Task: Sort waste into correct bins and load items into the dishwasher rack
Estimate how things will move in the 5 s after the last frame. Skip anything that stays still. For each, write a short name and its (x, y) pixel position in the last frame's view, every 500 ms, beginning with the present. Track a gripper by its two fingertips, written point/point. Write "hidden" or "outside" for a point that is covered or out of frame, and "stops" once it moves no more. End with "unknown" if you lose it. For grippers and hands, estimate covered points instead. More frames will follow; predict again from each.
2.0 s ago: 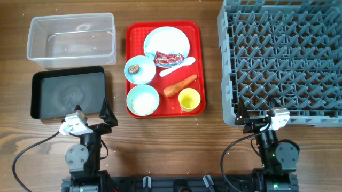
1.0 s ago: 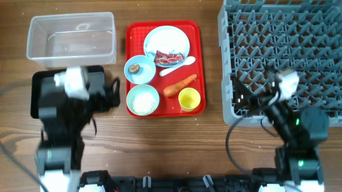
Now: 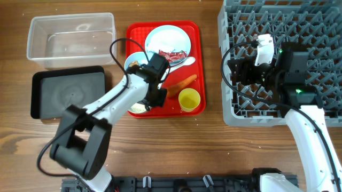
green bowl: (141, 98) (111, 90) (82, 82) (77, 76) (109, 74) (134, 81) (145, 96) stops
light blue bowl: (140, 66) (140, 66) (140, 66) (140, 66) (140, 66) (140, 66) (140, 66) hidden hidden (100, 74) (80, 76)
white rice: (141, 102) (112, 102) (83, 101) (65, 100) stops
robot's left gripper: (155, 102)/(155, 102) (88, 78)/(88, 78) (66, 79)/(66, 79) (63, 75)/(63, 75) (63, 71)/(63, 71) (161, 94)/(161, 94) (151, 65)/(175, 74) (150, 68)/(159, 71) (153, 65)/(153, 65) (107, 71)/(107, 71) (73, 77)/(73, 77)

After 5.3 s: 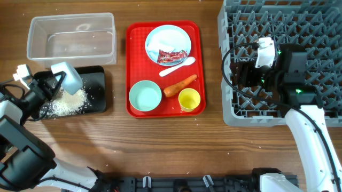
light blue bowl: (67, 77) hidden hidden (141, 68) stops
carrot: (180, 86) (180, 86) (180, 86) (180, 86) (179, 85) (176, 85) (110, 85) (89, 92) (82, 100) stops
robot's left gripper: (65, 73)/(65, 73) (144, 61)/(144, 61) (149, 67)/(153, 68) (164, 64)/(179, 71) (170, 80)/(181, 89) (175, 87)/(177, 88) (109, 73)/(113, 73) (77, 109)/(89, 102) (118, 28)/(137, 27) (158, 44)/(175, 49) (167, 54)/(167, 54)

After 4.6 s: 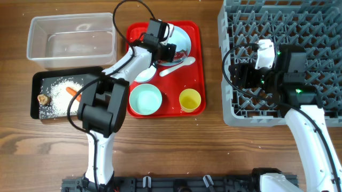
red wrapper: (173, 56) (176, 58) (176, 58) (176, 58) (176, 58) (175, 58) (168, 55) (163, 54) (162, 55) (159, 52) (117, 37)
robot's left gripper: (160, 47)/(174, 51) (167, 53)/(167, 53) (95, 27)/(97, 27) (95, 27)/(113, 26) (152, 33)/(169, 39) (170, 51)/(180, 58) (173, 57)/(173, 57) (130, 21)/(141, 24) (157, 46)/(172, 54) (164, 54)/(165, 54) (117, 17)/(117, 17)

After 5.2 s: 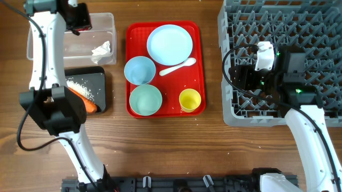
light blue plate: (170, 45) (170, 45) (170, 45) (171, 43) (180, 30) (188, 17) (234, 17) (294, 23) (299, 23) stops
red wrapper: (83, 27) (78, 43) (78, 55) stops
robot's left gripper: (83, 22)/(83, 22) (74, 37)/(91, 34) (137, 34)/(158, 39) (110, 34)/(137, 31) (93, 39)/(120, 34) (93, 39)/(120, 35) (93, 38)/(120, 33) (93, 35)/(120, 31) (94, 36)/(120, 31) (165, 59)/(187, 69) (184, 95)/(184, 95)
robot's right gripper: (230, 70)/(247, 69) (230, 70)/(247, 69) (228, 59)/(243, 58) (189, 36)/(200, 37) (182, 46)/(191, 46) (202, 28)/(202, 28) outside (325, 10)/(341, 7) (207, 42)/(228, 34) (223, 45)/(242, 44) (240, 44)/(259, 45)

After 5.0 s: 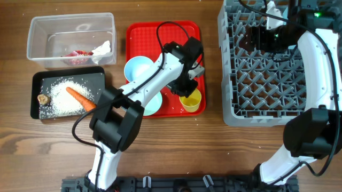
yellow cup: (190, 100) (176, 41) (178, 40) (178, 37) (175, 29) (177, 27) (188, 53) (178, 106) (173, 101) (172, 73) (172, 52)
robot's left gripper: (184, 95)/(184, 95) (172, 35)/(172, 35) (174, 35)/(174, 35) (174, 37)/(174, 37) (175, 35)/(175, 35) (174, 36)/(175, 36) (173, 35)/(173, 36) (180, 64)/(186, 66) (168, 98)/(179, 99) (179, 80)/(179, 80) (169, 33)/(169, 33)
robot's right gripper: (239, 44)/(258, 46) (196, 43)/(199, 32) (194, 41)/(191, 28) (183, 48)/(181, 35) (177, 43)/(175, 32) (184, 38)/(183, 28) (182, 41)/(181, 27) (193, 36)/(200, 29) (209, 38)/(219, 35) (209, 41)/(216, 39) (180, 37)/(183, 28)

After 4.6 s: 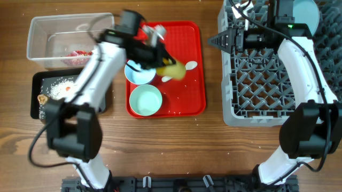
light blue bowl: (140, 70) (140, 70) (140, 70) (140, 70) (140, 70) (141, 70) (142, 67) (179, 47) (252, 12) (259, 19) (259, 16)
yellow cup: (172, 69) (172, 49) (183, 34) (230, 49) (267, 89) (243, 105) stops
robot's left gripper: (175, 62)/(175, 62) (169, 33)/(169, 33) (169, 33)/(168, 32) (150, 33)/(155, 29) (120, 55)/(131, 50) (122, 57)/(137, 53) (99, 69)/(120, 57) stops
robot's right gripper: (207, 41)/(213, 38) (179, 37)/(181, 29) (172, 41)/(173, 34) (246, 45)/(260, 46) (253, 92)/(272, 95) (239, 62)/(267, 66) (148, 61)/(161, 61) (172, 60)/(172, 60) (275, 11)/(275, 11) (251, 26)/(273, 14) (175, 63)/(195, 53)

